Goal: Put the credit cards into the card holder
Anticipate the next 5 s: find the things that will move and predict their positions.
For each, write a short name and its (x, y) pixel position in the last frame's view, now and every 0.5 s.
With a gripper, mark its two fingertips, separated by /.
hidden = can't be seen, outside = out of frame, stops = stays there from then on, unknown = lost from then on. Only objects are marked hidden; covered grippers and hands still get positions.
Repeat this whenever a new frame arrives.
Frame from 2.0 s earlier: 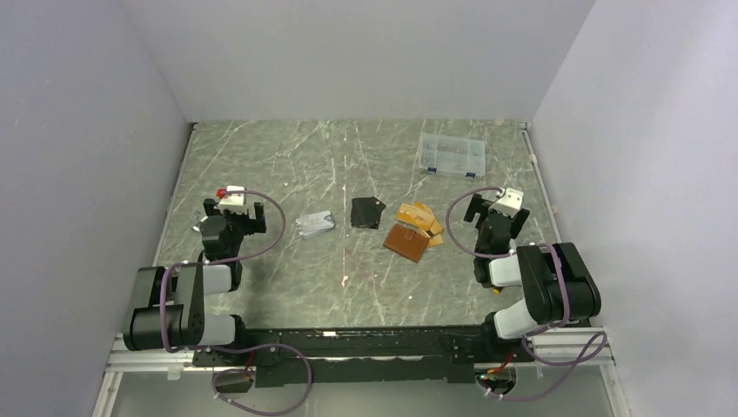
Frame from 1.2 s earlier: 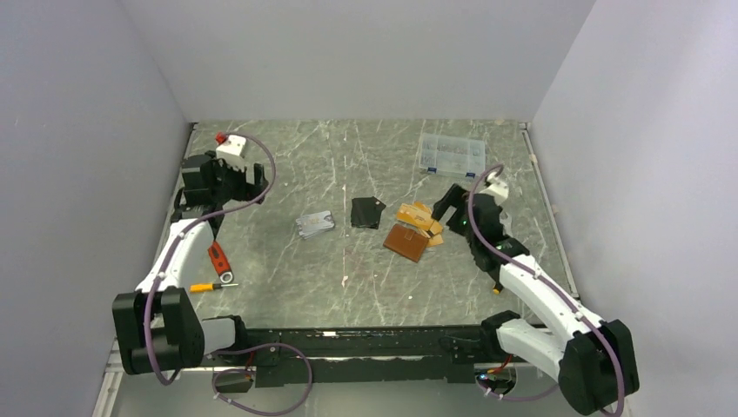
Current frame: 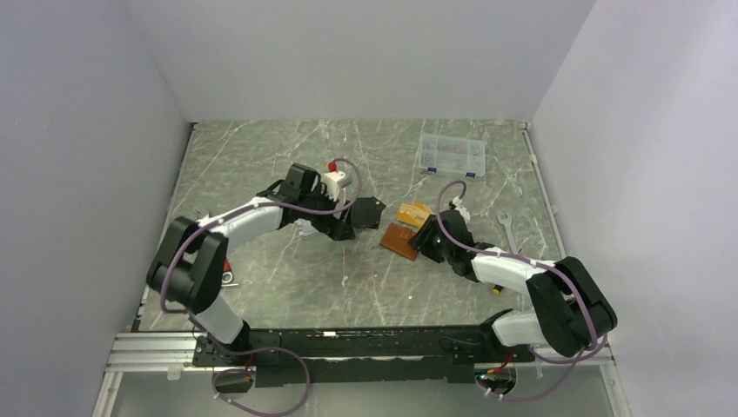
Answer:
brown leather card holder: (401, 241) (394, 244) (391, 250) (388, 250) (387, 250) (390, 254) (390, 257) (386, 256) (379, 253) (359, 239) hidden
robot's left gripper: (336, 223)/(354, 236) (361, 223)/(377, 234) (365, 231)/(382, 242) (373, 237)/(386, 246) (374, 240)/(376, 242) (375, 246)/(375, 246) (374, 245)/(376, 247) (370, 248)/(371, 249) (371, 245)/(371, 245) (348, 232)/(348, 232) (342, 218)/(342, 218)
robot's right gripper: (409, 241)/(420, 247) (411, 249)/(412, 249) (408, 255)/(408, 255) (405, 255)/(406, 255) (405, 254)/(405, 254) (408, 259)/(408, 259) (404, 258)/(404, 258) (402, 256)/(403, 256) (396, 255)/(408, 258) (392, 240)/(412, 247) (380, 225)/(398, 242)

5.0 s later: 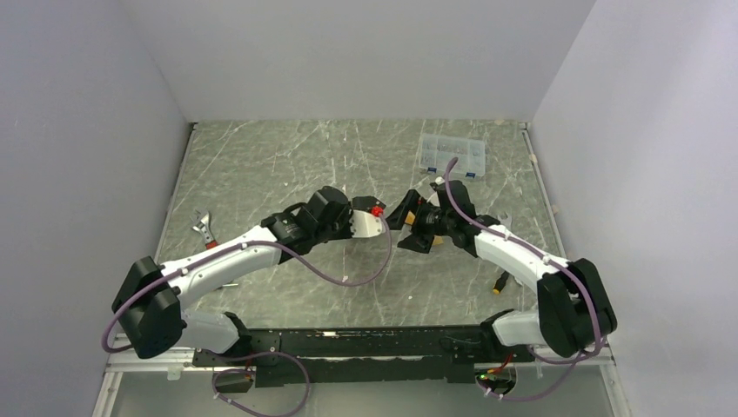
brown leather card holder: hidden hidden hidden (370, 228) (371, 229) (373, 226) (374, 225) hidden (382, 202) (373, 202) (353, 215)
robot's left gripper: (342, 218)/(342, 218) (355, 221)/(355, 221) (354, 221)/(354, 221) (350, 225)/(350, 225) (354, 222)/(354, 222) (356, 218)/(356, 218) (358, 219)/(358, 219) (360, 218)/(360, 222) (344, 194)/(358, 224) (331, 216)/(342, 225) (333, 223)/(336, 227)
robot's right gripper: (380, 226)/(398, 243) (369, 219)/(386, 237) (367, 217)/(383, 237) (371, 209)/(384, 230) (374, 212)/(385, 237) (375, 210)/(383, 233) (367, 206)/(375, 230) (365, 210)/(366, 212) (383, 196)/(385, 198) (375, 193)/(377, 193) (345, 211)/(347, 210)

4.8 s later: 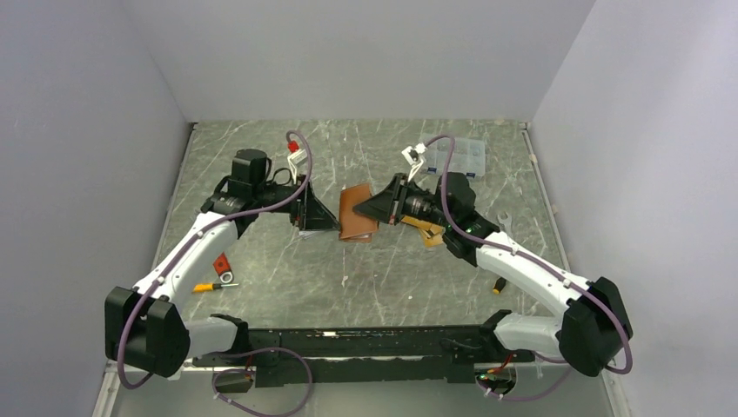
brown leather card holder: (357, 212) (342, 220) (338, 226) (338, 227) (338, 221) (337, 214) (335, 210) (337, 207) (335, 205) stops
robot's left gripper: (335, 219)/(340, 225) (331, 220)/(332, 221) (329, 221)/(329, 221) (328, 224)/(328, 224) (328, 220)/(328, 220) (328, 226)/(330, 227) (329, 219)/(331, 220) (327, 222)/(330, 223) (328, 221)/(328, 221) (323, 216)/(323, 215) (323, 217)/(324, 216)
robot's right gripper: (355, 206)/(356, 206) (336, 217)/(338, 216) (341, 214)/(349, 209) (343, 204)/(348, 199) (336, 205)/(338, 204) (345, 190)/(345, 190) (337, 195)/(338, 195) (343, 190)/(344, 190) (344, 190)/(359, 186) (340, 200)/(368, 187) (332, 211)/(352, 197)

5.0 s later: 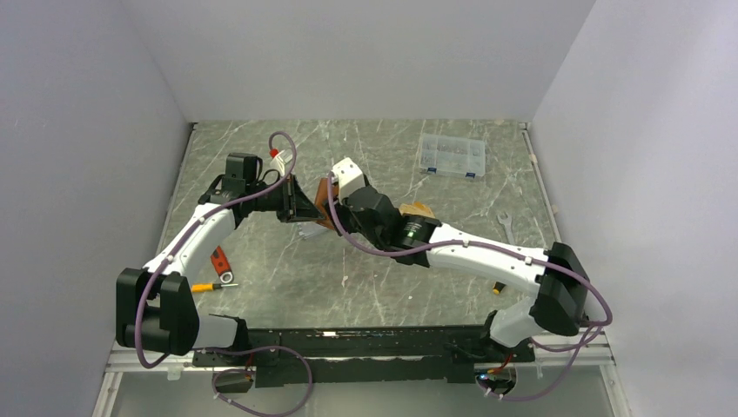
brown leather card holder: (331, 203) (331, 202) (333, 197) (333, 195) (332, 202) (332, 205) (332, 207) (339, 216) (349, 228) (381, 270) (333, 273)
robot's left gripper: (324, 217)/(324, 216) (325, 213)/(325, 213) (326, 211)/(326, 210) (327, 209)/(327, 209) (326, 216)/(326, 215) (325, 220)/(325, 220) (324, 221)/(325, 221) (324, 222)/(325, 221) (324, 228)/(329, 226) (316, 240)/(327, 240) (304, 217)/(315, 218)
robot's right gripper: (332, 211)/(351, 197) (334, 205)/(340, 201) (336, 197)/(336, 197) (338, 193)/(338, 193) (362, 180)/(362, 180) (355, 192)/(379, 190) (333, 198)/(361, 197) (357, 208)/(364, 208) (369, 215)/(370, 215) (375, 244)/(375, 244) (352, 245)/(352, 245)

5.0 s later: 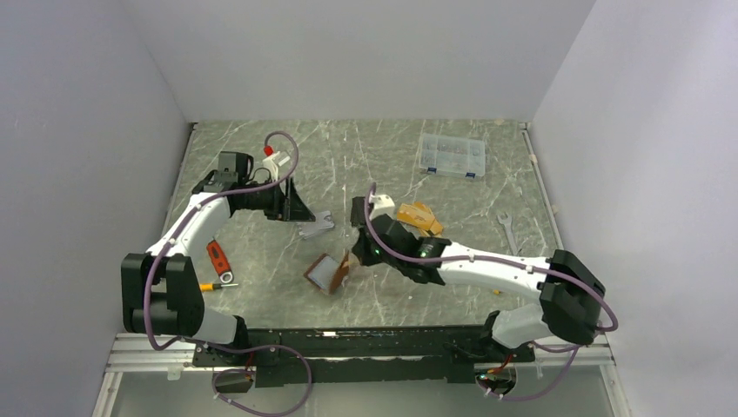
brown leather card holder: (329, 273) (372, 292) stops
robot's left gripper: (304, 217)/(315, 218) (303, 218)/(314, 219) (297, 222)/(309, 223) (291, 218)/(303, 220) (289, 211)/(302, 217) (296, 210)/(307, 218) (301, 209)/(311, 218) (304, 204)/(313, 213) (311, 204)/(319, 213) (301, 201)/(310, 210) (301, 204)/(312, 212)
robot's right gripper: (354, 248)/(355, 248) (390, 275)/(390, 275) (378, 248)/(400, 246) (325, 184)/(345, 183) (319, 204)/(336, 204) (320, 212)/(334, 213) (320, 219)/(333, 220) (323, 219)/(333, 220) stops

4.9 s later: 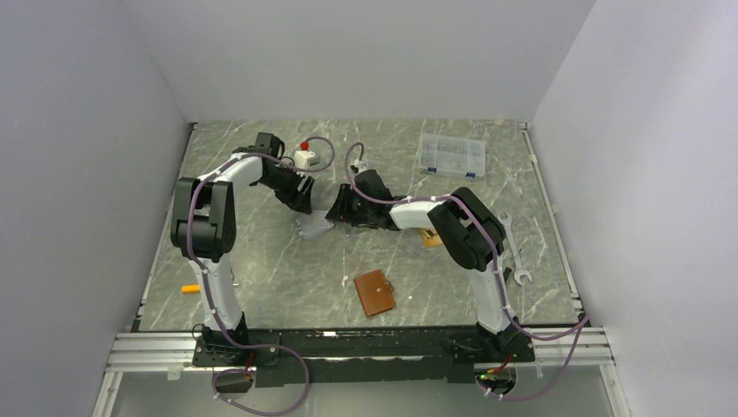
silver credit card: (316, 220) (317, 220) (317, 219) (317, 218) (318, 220) (326, 225) (329, 229) (334, 228) (341, 207) (348, 209) (343, 207)
robot's left gripper: (301, 204)/(311, 212) (305, 209)/(311, 214) (308, 209)/(309, 210) (314, 205)/(314, 205) (318, 208)/(318, 208) (318, 211)/(318, 211) (326, 214)/(326, 214) (325, 210)/(325, 213) (308, 196)/(312, 205) (287, 177)/(298, 197) (285, 200)/(299, 210)
robot's right gripper: (328, 216)/(334, 217) (329, 216)/(333, 217) (330, 216)/(333, 217) (328, 216)/(337, 217) (331, 217)/(344, 217) (339, 209)/(345, 204) (328, 225)/(330, 222) (331, 226)/(331, 226) (340, 204)/(340, 204) (345, 201)/(345, 201) (335, 197)/(335, 197)

